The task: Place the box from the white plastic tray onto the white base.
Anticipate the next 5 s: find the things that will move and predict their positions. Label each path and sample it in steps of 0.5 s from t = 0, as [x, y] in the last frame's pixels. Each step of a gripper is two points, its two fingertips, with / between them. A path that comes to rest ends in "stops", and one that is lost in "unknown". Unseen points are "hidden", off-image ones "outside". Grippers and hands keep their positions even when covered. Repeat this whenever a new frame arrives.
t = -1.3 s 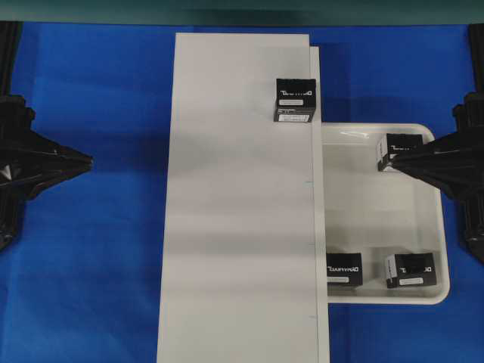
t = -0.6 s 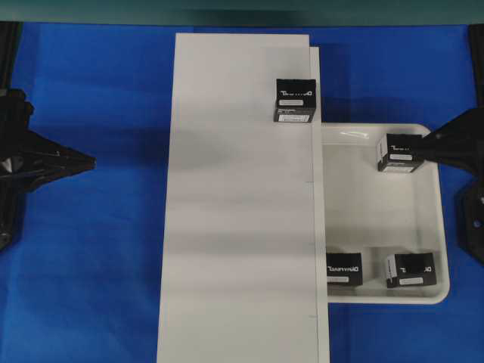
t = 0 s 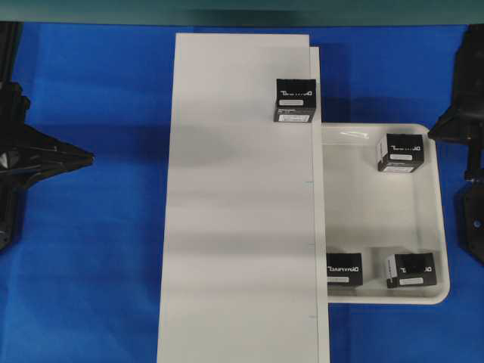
black Dynamixel box: [400, 153] [400, 153] [400, 153] [400, 153] [400, 154] [399, 159] [409, 157] [400, 139] [356, 138] [311, 151] [297, 157]
robot's left gripper: [78, 163]/[78, 163] [78, 163]/[78, 163] [83, 163]/[83, 163] [85, 164]/[85, 164] [85, 164]/[85, 164] [85, 164]/[85, 164] [87, 164]/[87, 164] [90, 163]/[90, 163] [93, 163]/[93, 163] [98, 165]/[98, 165] [98, 166]/[98, 166]
robot's right gripper: [434, 139]/[435, 138] [428, 140]/[428, 131] [413, 167]/[412, 117] [407, 175]/[406, 128] [401, 179]/[400, 133] [403, 178]/[403, 151] [413, 177]/[416, 148] [407, 160]/[408, 127] [361, 159]/[361, 125] [313, 173]/[312, 140] [297, 178]/[296, 147]

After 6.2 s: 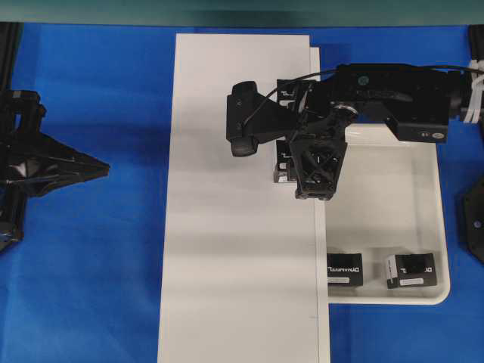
robot's left gripper: [97, 174]/[97, 174] [96, 174]/[96, 174] [96, 174]/[96, 174] [97, 174]/[97, 174] [108, 177]/[108, 177] [113, 179]/[113, 179] [107, 177]/[107, 177] stops
robot's right gripper: [295, 181]/[294, 151] [295, 182]/[294, 149] [292, 191]/[291, 141] [293, 179]/[293, 125] [286, 160]/[285, 96] [312, 177]/[309, 108] [373, 186]/[370, 113] [410, 185]/[407, 111] [423, 187]/[419, 114] [427, 189]/[423, 116] [426, 190]/[421, 117]

